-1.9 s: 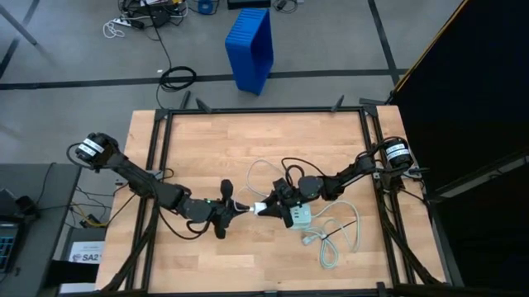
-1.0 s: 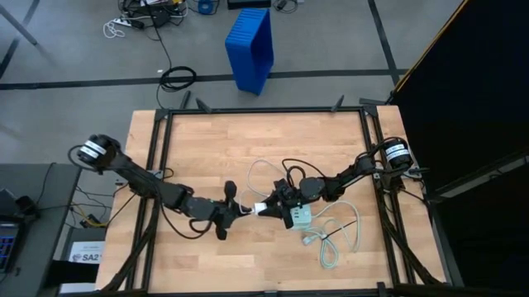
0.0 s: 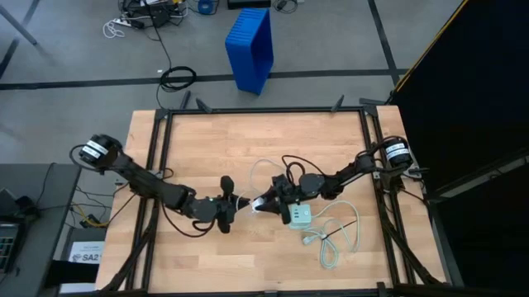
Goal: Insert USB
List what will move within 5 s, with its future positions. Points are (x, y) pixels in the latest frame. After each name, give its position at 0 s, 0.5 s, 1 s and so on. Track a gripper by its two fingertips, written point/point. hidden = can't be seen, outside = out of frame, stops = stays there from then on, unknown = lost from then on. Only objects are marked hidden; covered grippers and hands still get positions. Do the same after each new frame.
white USB charger: (259, 203) (258, 198) (257, 194) stops
robot's left gripper: (249, 201)/(249, 203) (236, 203)/(236, 204) (248, 221)/(247, 223) (249, 212)/(248, 220) (246, 195)/(247, 207) (249, 189)/(250, 202) (251, 186)/(254, 201) (254, 188)/(257, 204) (258, 190)/(260, 203) (257, 192)/(258, 197) (256, 191)/(257, 202)
robot's right gripper: (255, 206)/(254, 202) (255, 204)/(254, 200) (253, 193)/(254, 189) stops

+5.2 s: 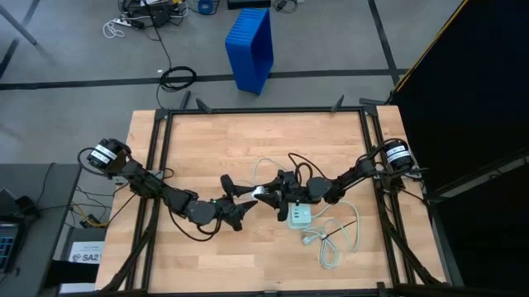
white USB charger: (259, 192) (259, 192) (259, 191) (258, 191) (258, 195) (259, 205) (260, 214) stops
robot's left gripper: (255, 189)/(257, 201) (256, 190)/(257, 197) (257, 188)/(259, 197) (256, 187)/(258, 193) (256, 193)/(257, 199) (257, 199)/(258, 206) (260, 209)/(259, 216) (262, 211)/(261, 219) stops
robot's right gripper: (255, 194)/(255, 189) (255, 194)/(255, 189) (255, 194)/(255, 189) (255, 194)/(255, 188) (256, 200)/(255, 192) (269, 213)/(264, 199) (289, 227)/(286, 213) (298, 246)/(294, 232) (298, 233)/(296, 218) (306, 225)/(306, 206) (303, 224)/(304, 205)

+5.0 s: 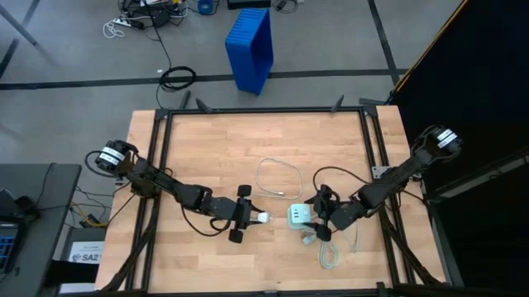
mint green cube power strip: (299, 216) (298, 216) (295, 214) (289, 213) (284, 211) stops
robot's left gripper: (263, 214)/(262, 221) (263, 214)/(262, 221) (263, 213)/(262, 220) (263, 212)/(262, 219) (263, 212)/(262, 219) (263, 212)/(262, 219) (264, 212)/(263, 219) (266, 213)/(265, 220) (267, 210)/(266, 217) (268, 208)/(267, 216) (261, 201)/(260, 212)
robot's right gripper: (303, 224)/(304, 205) (296, 226)/(298, 209) (293, 223)/(294, 207) (282, 220)/(282, 204) (282, 221)/(281, 205) (283, 224)/(282, 208) (283, 224)/(282, 208) (282, 223)/(282, 207) (279, 220)/(279, 204) (279, 218)/(279, 202) (284, 222)/(285, 206)

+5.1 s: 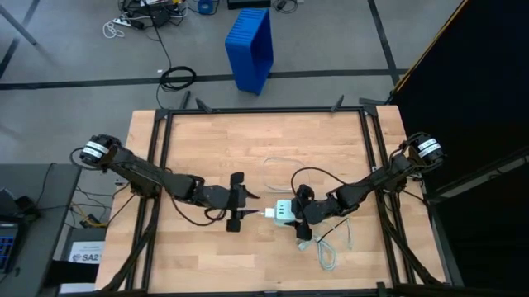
robot's left gripper: (259, 199)/(258, 210) (259, 199)/(259, 210) (267, 202)/(267, 213) (269, 202)/(268, 213) (268, 202)/(268, 213) (268, 202)/(268, 213) (268, 202)/(268, 213) (268, 202)/(268, 213) (268, 200)/(267, 211) (267, 201)/(266, 212) (267, 207)/(265, 218)
robot's right gripper: (285, 222)/(286, 207) (290, 220)/(292, 205) (289, 221)/(293, 202) (287, 224)/(289, 208) (287, 225)/(289, 208) (288, 215)/(290, 196) (286, 211)/(288, 192) (285, 207)/(289, 189) (287, 211)/(291, 192) (288, 218)/(292, 198) (294, 221)/(298, 202)

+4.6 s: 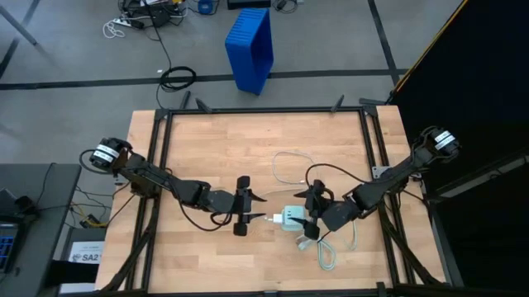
white USB charger: (278, 219) (277, 219) (270, 214) (270, 211) stops
mint green cube power strip: (293, 218) (293, 219) (287, 214) (287, 211) stops
robot's right gripper: (291, 217)/(295, 197) (291, 224)/(293, 205) (282, 226)/(283, 206) (281, 220)/(282, 200) (280, 219)/(281, 198) (281, 222)/(281, 200) (283, 218)/(283, 197) (284, 216)/(286, 196) (280, 220)/(282, 202) stops

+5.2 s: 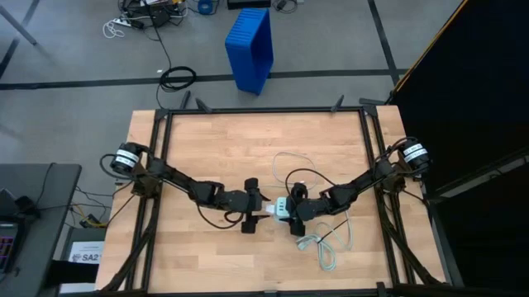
robot's left gripper: (271, 202)/(270, 215) (272, 203)/(271, 216) (272, 207)/(271, 214) (269, 204)/(268, 211) (262, 202)/(262, 209) (263, 202)/(262, 209) (264, 202)/(263, 209) (264, 203)/(263, 210) (264, 203)/(263, 210) (264, 203)/(263, 210) (266, 199)/(265, 206)
robot's right gripper: (280, 218)/(281, 203) (279, 218)/(281, 203) (280, 218)/(281, 203) (281, 217)/(282, 202) (281, 216)/(283, 201) (282, 219)/(284, 202) (284, 216)/(286, 198) (282, 217)/(283, 198) (276, 217)/(276, 196) (269, 209)/(269, 189) (269, 206)/(271, 186)

